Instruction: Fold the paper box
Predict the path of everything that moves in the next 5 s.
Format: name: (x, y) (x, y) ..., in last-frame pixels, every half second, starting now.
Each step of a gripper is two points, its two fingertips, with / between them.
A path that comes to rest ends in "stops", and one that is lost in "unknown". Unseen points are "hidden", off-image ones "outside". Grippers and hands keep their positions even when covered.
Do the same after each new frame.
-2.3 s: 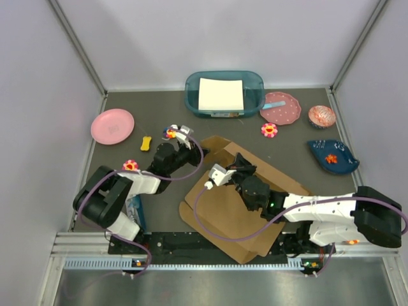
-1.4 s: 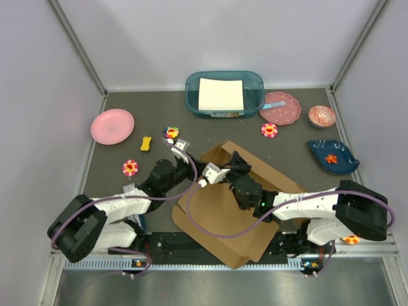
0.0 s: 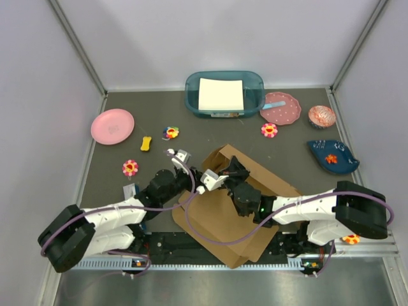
robot's left gripper: (204, 173)/(211, 177) (193, 173)/(201, 176) (187, 163)/(193, 163) (204, 152)/(206, 152) (214, 165)/(216, 165) (208, 166)/(215, 168) (208, 168)/(216, 172) (208, 171)/(220, 178) (212, 163)/(225, 171) (222, 162)/(230, 168) (224, 163)/(224, 163)

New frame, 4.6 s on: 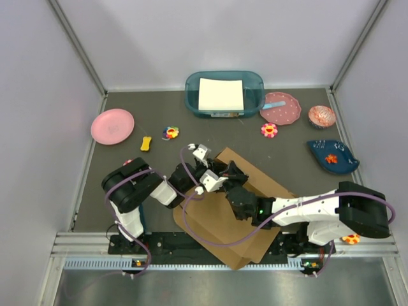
brown cardboard box: (235, 208) (236, 206) (236, 203) (236, 197) (234, 189) (233, 184) (233, 181) stops
robot's left gripper: (223, 163)/(226, 165) (224, 163)/(224, 163) (221, 156)/(221, 156) (215, 153)/(215, 153) (205, 153)/(205, 153) (199, 152)/(199, 152) (198, 149)/(198, 149) stops
robot's right gripper: (231, 162)/(231, 162) (227, 165)/(231, 160) (227, 167)/(243, 152) (231, 163)/(250, 147) (240, 131)/(240, 131) (236, 140)/(236, 140) (267, 136)/(284, 134) (270, 150)/(287, 146) (270, 136)/(286, 132) (274, 134)/(280, 132) (268, 139)/(268, 139)

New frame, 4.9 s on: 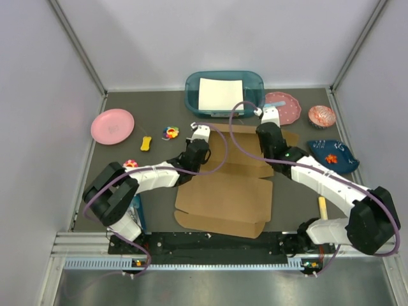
robot's left gripper: (198, 148)/(198, 148) (196, 151)/(196, 151) (194, 151)/(194, 151) stops
robot's right gripper: (271, 137)/(271, 137) (261, 142)/(261, 142) (260, 154)/(276, 159) (268, 166)/(283, 173) (263, 171)/(275, 177) (263, 169)/(266, 170) (255, 167)/(256, 168) (248, 165)/(258, 166) (285, 142)/(298, 147) (283, 145)/(295, 149) (282, 147)/(284, 147)

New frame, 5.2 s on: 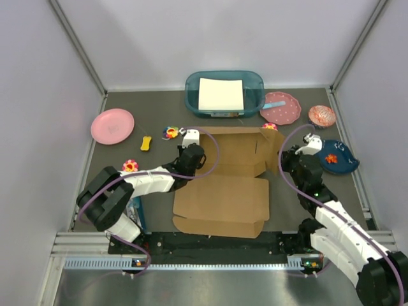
robot's right gripper: (280, 152)/(280, 152) (260, 156)/(260, 156) (243, 157)/(245, 156) (247, 167)/(258, 165) (282, 137)/(289, 138) (290, 139)/(294, 141) (260, 149)/(264, 151) (255, 153)/(266, 153) (254, 154)/(265, 153) (249, 152)/(261, 150) (257, 144)/(258, 144)

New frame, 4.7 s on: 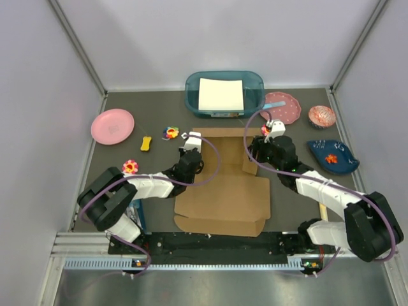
robot's left gripper: (193, 152)/(193, 152) (194, 152)/(194, 152) (193, 152)/(193, 152) (194, 152)/(194, 152) (194, 152)/(194, 152) (193, 151)/(193, 151) (190, 155)/(190, 155) (191, 155)/(191, 155) (189, 156)/(198, 158) (189, 157)/(205, 162) (194, 160)/(210, 171)
robot's right gripper: (248, 148)/(259, 146) (258, 144)/(259, 144) (257, 147)/(257, 147) (257, 157)/(260, 157) (250, 160)/(264, 159) (253, 151)/(275, 149) (254, 142)/(274, 145) (248, 138)/(265, 140) (251, 138)/(263, 140) stops

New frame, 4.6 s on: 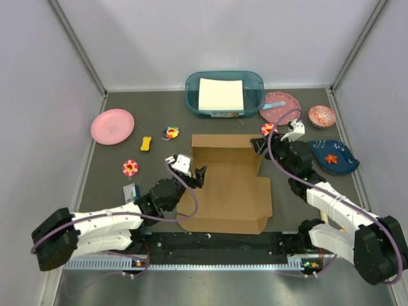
robot's left gripper: (190, 159)/(206, 165) (194, 152)/(210, 162) (193, 136)/(201, 134) (197, 138)/(204, 136) (197, 145)/(203, 144) (198, 147)/(202, 147) (197, 148)/(202, 148) (198, 149)/(202, 149) (199, 147)/(203, 147) (199, 146)/(204, 146) (190, 147)/(201, 144)
robot's right gripper: (253, 139)/(265, 141) (253, 139)/(265, 140) (254, 140)/(266, 141) (257, 141)/(269, 142) (259, 145)/(270, 146) (260, 150)/(269, 152) (260, 153)/(268, 158) (259, 156)/(272, 164) (262, 151)/(270, 154) (263, 154)/(273, 158) (268, 144)/(286, 148)

